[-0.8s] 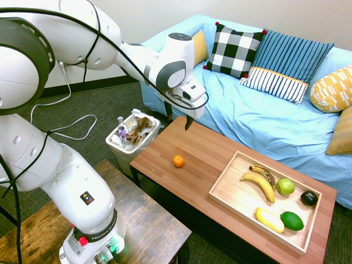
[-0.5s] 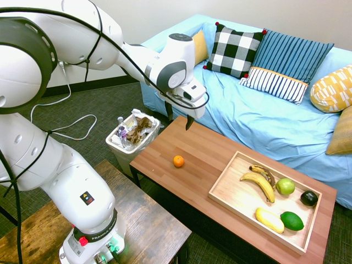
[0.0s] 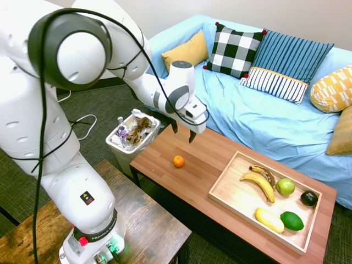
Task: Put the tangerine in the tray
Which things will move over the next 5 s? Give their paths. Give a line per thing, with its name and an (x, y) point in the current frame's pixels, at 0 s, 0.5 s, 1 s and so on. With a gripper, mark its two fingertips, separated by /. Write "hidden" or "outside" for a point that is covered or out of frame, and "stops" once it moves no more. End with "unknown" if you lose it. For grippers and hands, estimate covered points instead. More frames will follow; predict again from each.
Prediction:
orange tangerine: (178, 161) (178, 161) (178, 161) (178, 161) (178, 161) (178, 161) (199, 146) (243, 173) (248, 182) (251, 190) (252, 195)
gripper: (191, 139)/(177, 130) (189, 155)/(176, 147) (188, 162)/(176, 155) (187, 164)/(175, 156) (187, 163)/(175, 156) (184, 162)/(177, 157) (203, 147)/(197, 143) (249, 175)/(243, 169) (258, 194)/(253, 187) (255, 197)/(250, 191) (259, 198)/(252, 189)

